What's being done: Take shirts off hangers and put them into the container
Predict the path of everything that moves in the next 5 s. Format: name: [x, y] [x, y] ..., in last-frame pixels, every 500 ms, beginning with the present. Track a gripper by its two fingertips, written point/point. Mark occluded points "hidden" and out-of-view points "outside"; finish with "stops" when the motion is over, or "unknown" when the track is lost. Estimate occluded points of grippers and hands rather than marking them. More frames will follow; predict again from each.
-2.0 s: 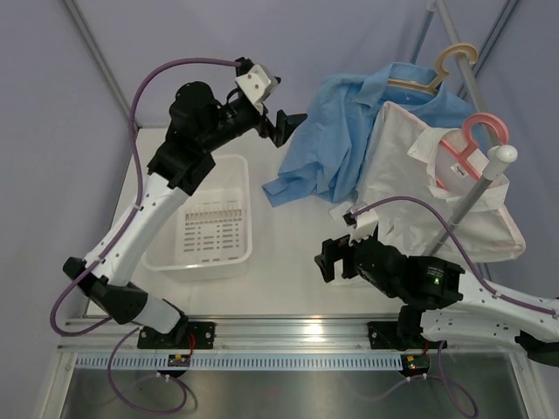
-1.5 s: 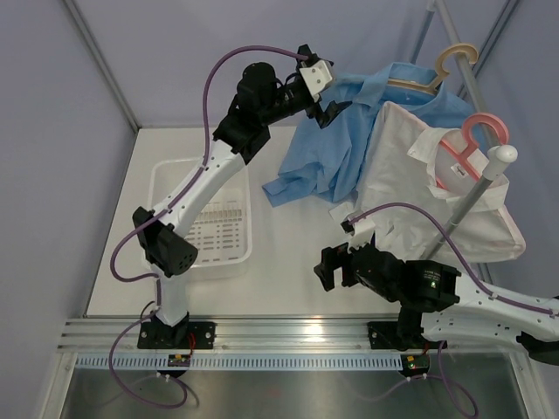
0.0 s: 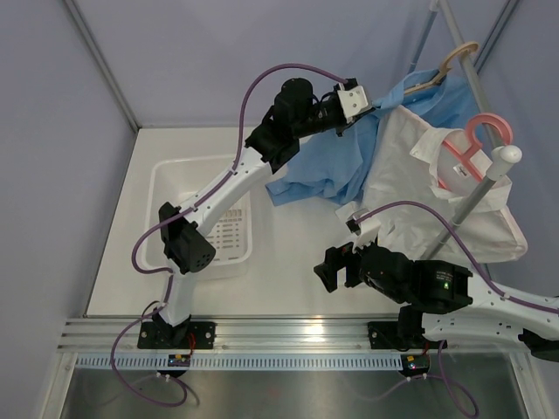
blue shirt: [367, 140] [368, 138] [370, 134] [350, 138] [293, 158] [277, 174] [274, 189] [272, 202] [272, 204] [275, 204] [282, 198]
beige hanger: [421, 92] [421, 88] [418, 81] [382, 83] [306, 99] [285, 116] [280, 134] [276, 149] [276, 152] [280, 155] [294, 150]
robot's left gripper: [373, 105]/[374, 107] [372, 104]/[373, 106] [374, 88]/[375, 90] [330, 102]/[332, 104] [253, 124]/[255, 125] [236, 158]/[237, 159] [234, 166]/[235, 167] [230, 172]/[232, 174] [230, 179]/[232, 180] [223, 177]/[232, 185] [227, 190]/[228, 191]
robot's right gripper: [316, 268]/[344, 253] [317, 267]/[344, 253] [317, 267]/[344, 253] [312, 253]/[343, 238] [288, 196]/[322, 183] [274, 115]/[302, 105] [266, 131]/[286, 122] [272, 127]/[295, 118] [281, 124]/[290, 120] [294, 120]/[295, 120] [320, 109]/[321, 109]

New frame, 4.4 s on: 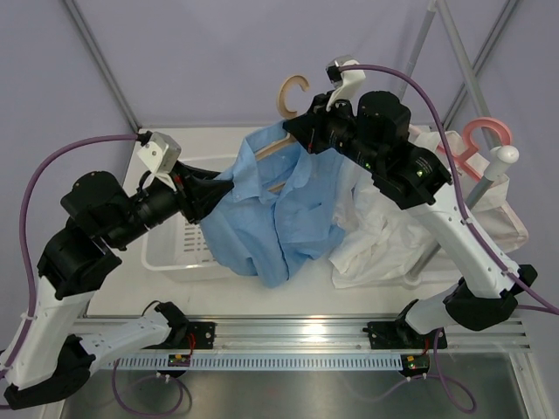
blue shirt: [274, 205] [281, 199] [287, 194] [292, 188] [296, 185] [294, 190] [293, 195] [297, 203] [300, 206] [299, 211] [295, 227]
beige hanger: [278, 155] [292, 151] [305, 147] [316, 144] [324, 142] [322, 147] [321, 152] [317, 157] [316, 160] [314, 166] [311, 191]
robot's left gripper: [225, 176]/[233, 182] [227, 190]/[228, 191] [194, 172]/[195, 172] [198, 171]/[199, 171] [219, 188]/[219, 188] [230, 189]/[230, 189] [233, 170]/[235, 171] [257, 169]/[265, 176] [270, 184]/[271, 184] [268, 193]/[268, 193] [257, 211]/[257, 211]
robot's right gripper: [291, 122]/[291, 122] [319, 108]/[320, 108] [332, 113]/[333, 113] [338, 114]/[339, 114] [344, 105]/[346, 105] [345, 126]/[346, 126] [335, 122]/[337, 123] [325, 130]/[326, 130] [324, 133]/[325, 133] [318, 139]/[320, 138] [318, 172]/[333, 155]

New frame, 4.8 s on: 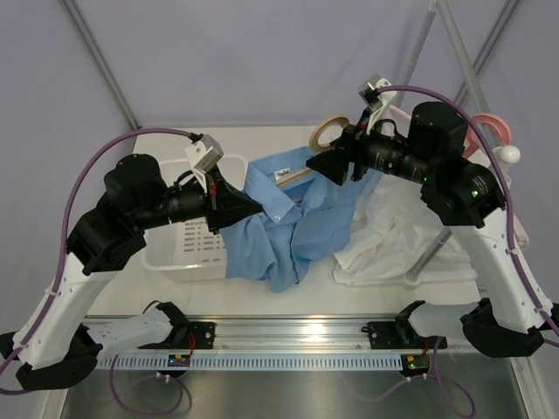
blue shirt: [295, 220] [295, 242] [287, 249] [291, 243] [286, 222] [285, 221] [285, 224] [284, 224] [282, 225] [289, 220] [281, 214]
beige hanger: [310, 177] [312, 220] [313, 238] [309, 246] [311, 208] [308, 206] [307, 207] [307, 207] [305, 205] [315, 182] [312, 187]
robot's left gripper: [262, 206]/[262, 206] [257, 211]/[257, 211] [266, 207]/[266, 207] [274, 198]/[274, 198] [260, 152]/[260, 152] [258, 152]/[259, 152] [253, 157]/[253, 157] [253, 159]/[253, 159] [252, 161]/[252, 161] [241, 175]/[241, 175] [205, 167]/[205, 167]
robot's right gripper: [308, 161]/[322, 149] [318, 167]/[334, 149] [323, 177]/[341, 171] [341, 203]/[360, 199] [317, 224]/[335, 217] [318, 211]/[336, 210] [327, 189]/[341, 190] [318, 183]/[331, 184] [317, 180]/[323, 180] [335, 136]/[342, 136] [344, 149]/[351, 149]

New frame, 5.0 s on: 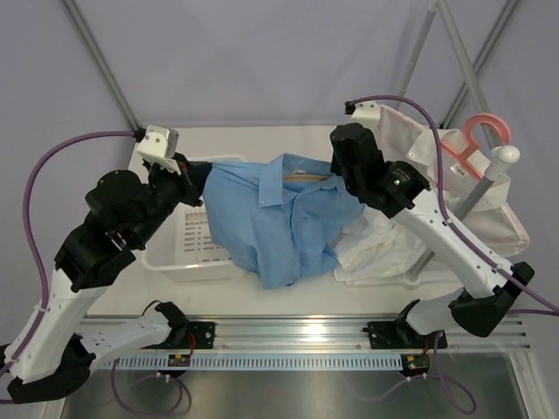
blue shirt: [281, 215] [285, 203] [298, 198] [308, 207] [312, 228] [312, 229] [312, 229] [312, 228] [312, 226] [311, 222] [310, 220]
beige hanger: [312, 188] [318, 167] [323, 143] [324, 144] [316, 174] [311, 178] [309, 180] [304, 176] [296, 165] [262, 149] [333, 98]
robot's left gripper: [207, 163]/[207, 163] [200, 174]/[200, 174] [229, 201]/[229, 201] [236, 211]/[242, 216] [228, 174]/[238, 192] [253, 175]/[263, 190] [249, 173]/[260, 189] [253, 175]/[263, 190] [261, 183]/[262, 184] [206, 175]/[208, 176] [290, 115]/[291, 115]
robot's right gripper: [341, 151]/[348, 152] [355, 136]/[361, 138] [356, 103]/[363, 104] [349, 85]/[356, 85] [325, 119]/[332, 117] [315, 123]/[321, 121] [310, 129]/[317, 126] [304, 121]/[311, 119] [313, 120]/[322, 117] [354, 173]/[354, 173] [340, 242]/[340, 242]

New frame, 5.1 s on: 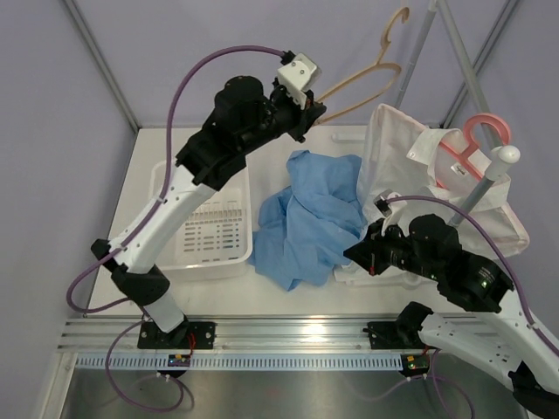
beige hanger: [365, 79] [411, 69] [411, 84] [383, 143] [367, 173] [367, 173] [363, 145] [378, 81] [386, 58] [338, 45] [357, 66]
robot's left gripper: [323, 105]/[324, 106] [367, 94]/[368, 95] [367, 109]/[368, 110] [353, 121]/[353, 121] [334, 120]/[348, 131] [324, 177]/[336, 187] [329, 182]/[329, 183] [308, 81]/[308, 81] [337, 128]/[337, 128] [308, 95]/[308, 95] [304, 125]/[304, 126]
robot's right gripper: [345, 252]/[345, 252] [351, 257]/[351, 257] [355, 252]/[355, 252] [354, 251]/[354, 251] [360, 247]/[360, 247] [369, 241]/[369, 241] [371, 243]/[371, 243] [369, 244]/[369, 244] [364, 246]/[364, 246] stops

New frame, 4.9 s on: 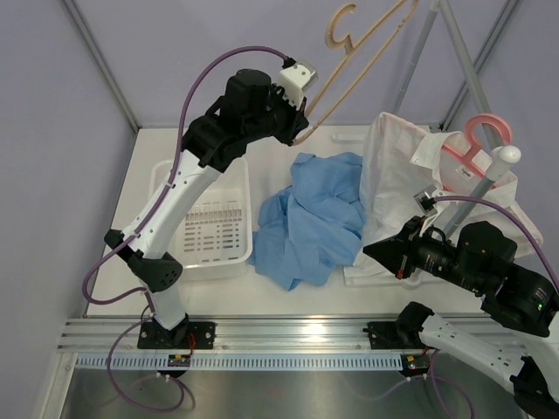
beige hanger: [355, 63] [372, 90] [388, 103] [399, 112] [372, 93] [357, 99] [351, 104] [345, 99] [356, 93] [377, 90] [398, 84]
robot's left gripper: [306, 122]/[306, 122] [311, 135]/[312, 136] [334, 148]/[335, 149] [341, 154]/[342, 155] [310, 149]/[310, 149] [298, 153]/[299, 154] [294, 157]/[295, 158] [285, 149]/[294, 158] [214, 144]/[242, 157] [202, 162]/[230, 174] [200, 170]/[227, 181]
robot's right gripper: [364, 247]/[364, 247] [364, 248]/[364, 248] [363, 248]/[363, 248] [357, 224]/[364, 221] [315, 179]/[332, 180] [310, 147]/[324, 150] [302, 137]/[306, 138] [297, 132]/[297, 132] [307, 118]/[307, 118] [324, 100]/[324, 100] [360, 69]/[360, 69]

